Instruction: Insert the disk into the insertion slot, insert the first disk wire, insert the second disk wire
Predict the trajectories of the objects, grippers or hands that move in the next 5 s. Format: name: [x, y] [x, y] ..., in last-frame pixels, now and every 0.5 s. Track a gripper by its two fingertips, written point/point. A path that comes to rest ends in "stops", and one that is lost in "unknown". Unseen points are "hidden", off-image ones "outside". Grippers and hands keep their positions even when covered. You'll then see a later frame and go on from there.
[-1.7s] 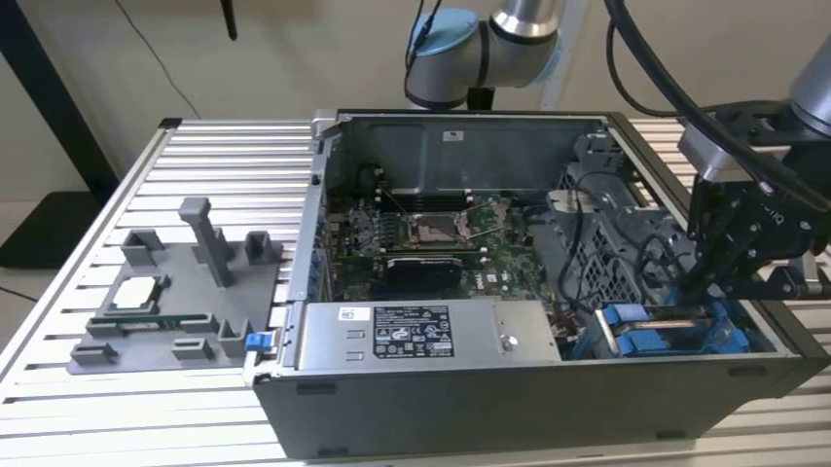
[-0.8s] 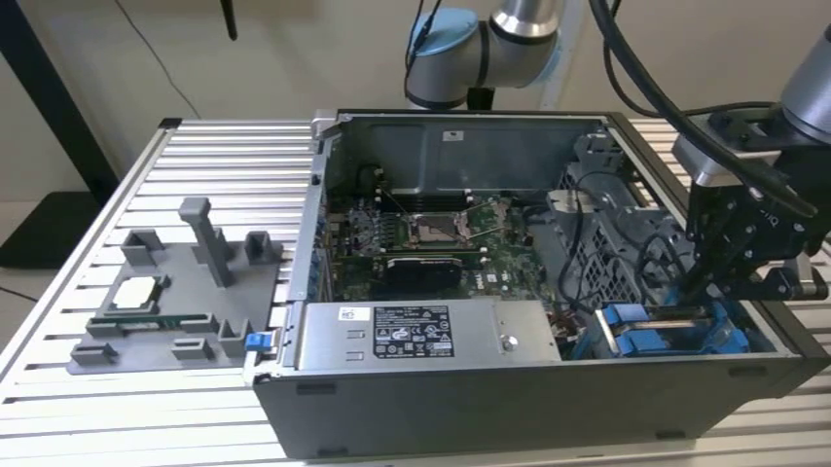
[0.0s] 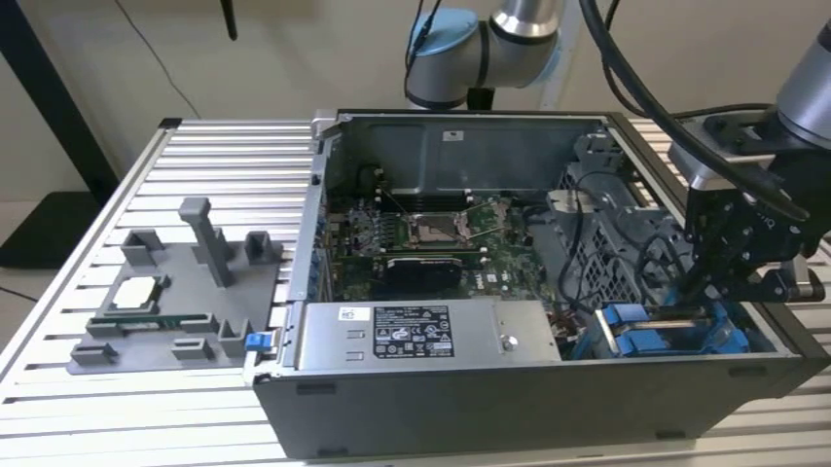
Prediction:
gripper: [689, 294]/[689, 294] [687, 295]/[687, 295] [688, 297]/[688, 297] [687, 297]/[687, 297] [685, 299]/[685, 299] [683, 301]/[683, 301] [676, 284]/[695, 315] [671, 255]/[716, 329] [681, 241]/[728, 317] [692, 225]/[744, 301] [694, 222]/[746, 298]

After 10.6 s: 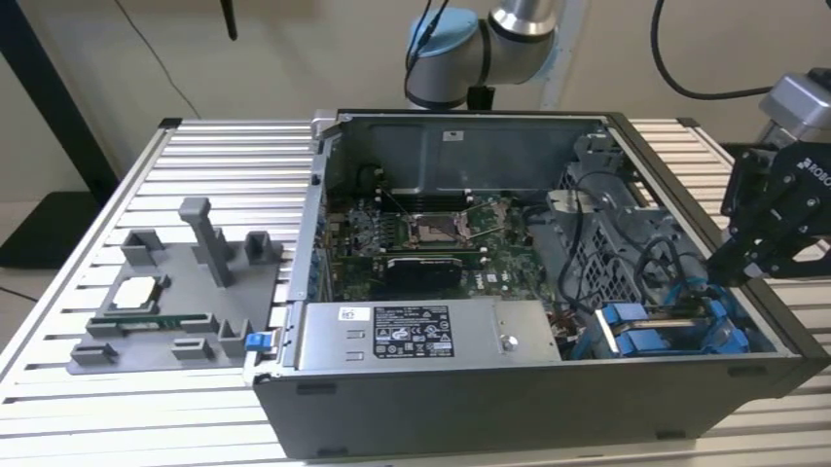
gripper: [701, 232]/[754, 304] [706, 248]/[735, 290] [714, 272]/[714, 272] [713, 272]/[713, 272] [713, 270]/[713, 270] [707, 265]/[707, 265] [699, 260]/[699, 260] [690, 256]/[690, 256] [677, 258]/[677, 258] [675, 267]/[675, 267] [673, 277]/[673, 277]

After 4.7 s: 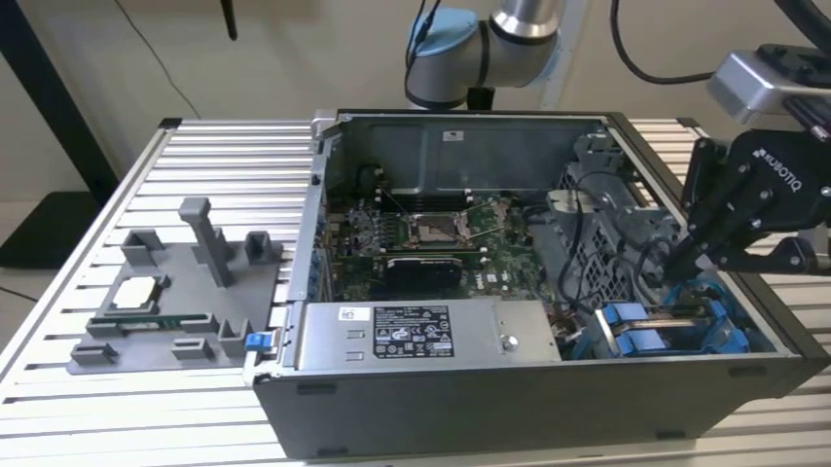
gripper: [674, 271]/[674, 271] [671, 283]/[671, 283] [674, 287]/[674, 287] [676, 286]/[676, 286] [677, 286]/[677, 286] [675, 289]/[675, 289] [672, 291]/[672, 291] [669, 290]/[669, 290] [667, 289]/[667, 289] [672, 290]/[672, 290] [675, 291]/[675, 291]

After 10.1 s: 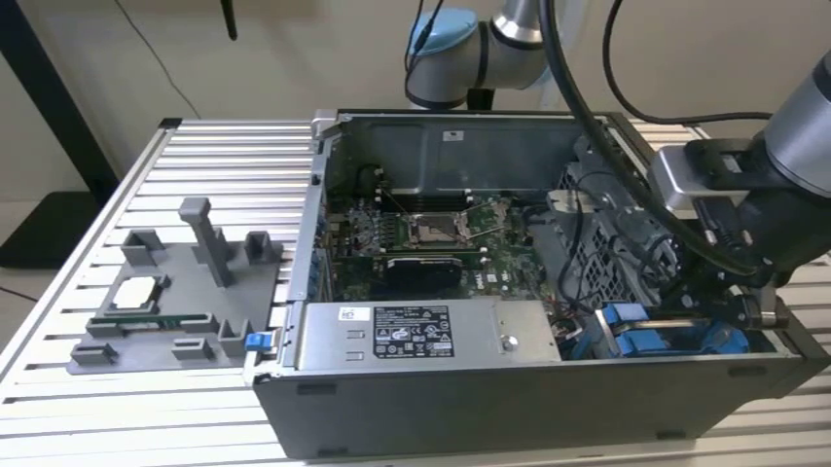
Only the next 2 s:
gripper: [669, 301]/[669, 301] [662, 257]/[691, 338] [669, 247]/[699, 329] [679, 230]/[713, 314] [691, 213]/[727, 298]

